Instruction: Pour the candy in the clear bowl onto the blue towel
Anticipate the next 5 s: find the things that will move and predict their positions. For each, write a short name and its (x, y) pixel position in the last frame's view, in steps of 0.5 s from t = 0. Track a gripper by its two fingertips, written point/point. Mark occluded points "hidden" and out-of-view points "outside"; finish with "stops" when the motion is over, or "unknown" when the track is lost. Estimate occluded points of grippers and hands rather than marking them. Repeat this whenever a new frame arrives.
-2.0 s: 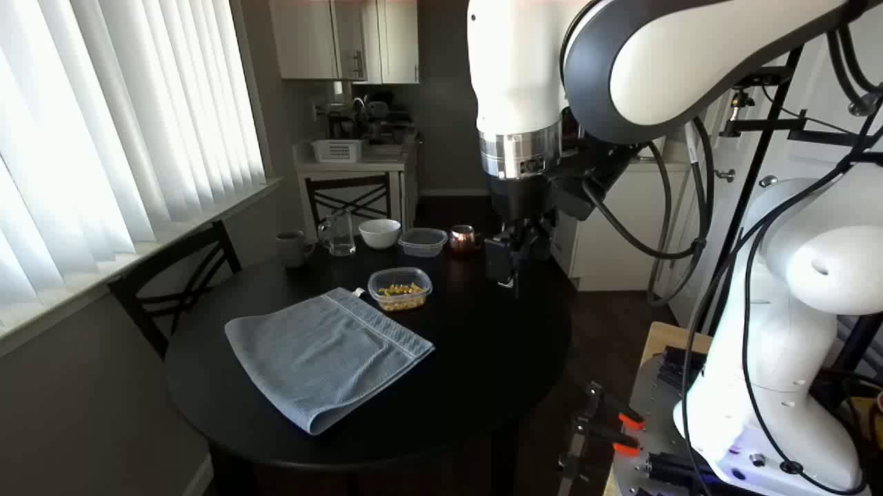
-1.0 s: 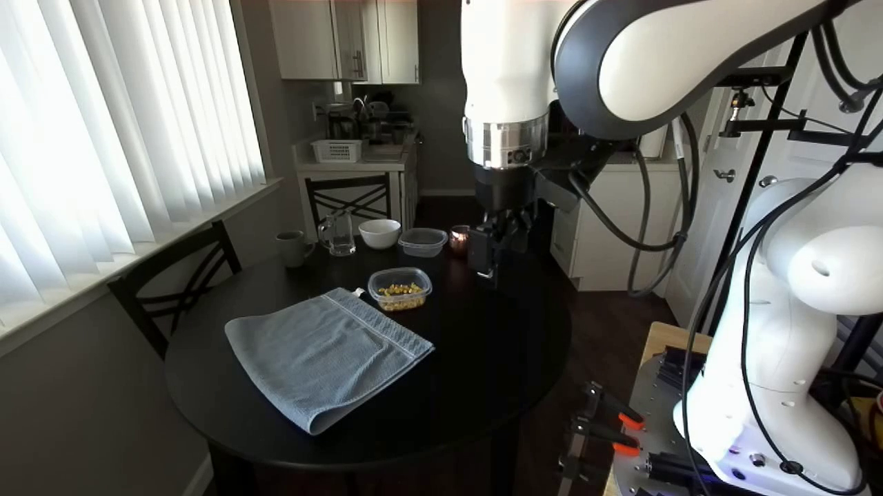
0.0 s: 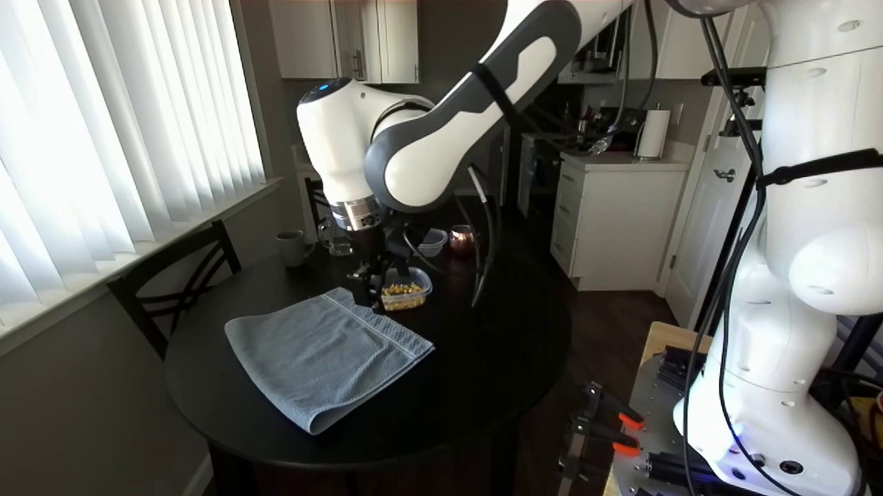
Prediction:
gripper: (403, 276)/(381, 310) (406, 280)/(371, 302) (406, 280)/(371, 302) (397, 275)/(360, 294) (377, 266)/(339, 278) (387, 275)/(351, 281) (381, 287)/(346, 292) (381, 287)/(345, 291) (381, 287)/(345, 291) (381, 287)/(345, 291) (383, 280)/(350, 284)

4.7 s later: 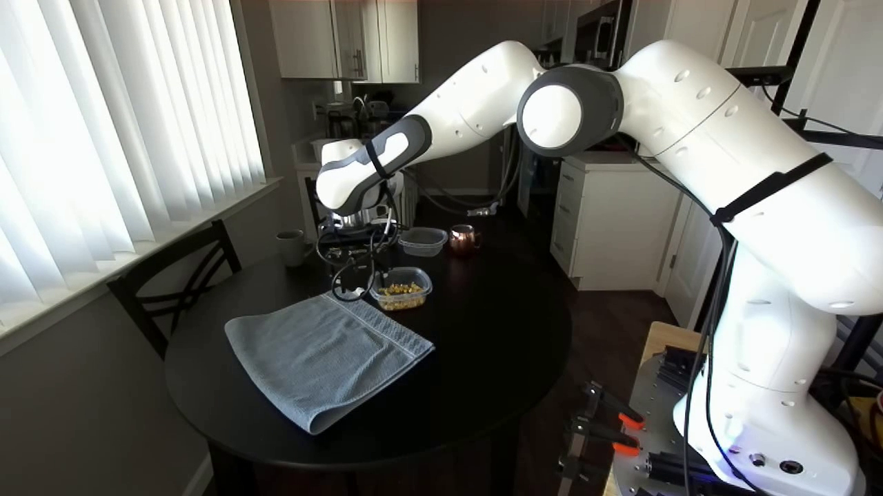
clear plastic bowl: (400, 288) (400, 288) (400, 288) (402, 289) (405, 291) (408, 293) (375, 290) (345, 291) (337, 297) (343, 305) (339, 316)
gold-wrapped candies: (402, 295) (402, 295) (402, 295) (403, 296) (406, 299) (408, 302) (375, 302) (345, 305) (338, 314) (355, 335) (372, 365)
gripper: (382, 286)/(347, 291) (386, 275)/(353, 278) (397, 283)/(366, 288) (391, 292)/(365, 297) (381, 295)/(371, 296) (380, 296)/(377, 296) (351, 277)/(348, 277) (325, 270)/(321, 270) (318, 271)/(314, 270) (330, 277)/(326, 275) (313, 282)/(309, 281)

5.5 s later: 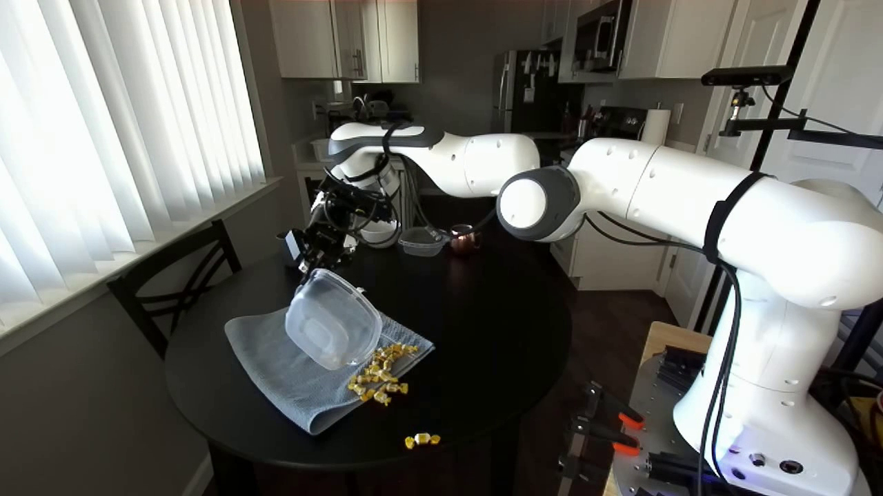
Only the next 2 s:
clear plastic bowl: (334, 320) (315, 309) (304, 294) (294, 278) (288, 269)
gripper: (311, 286)/(307, 284) (299, 277)/(295, 275) (293, 248)/(290, 245) (288, 238)/(285, 236) unknown

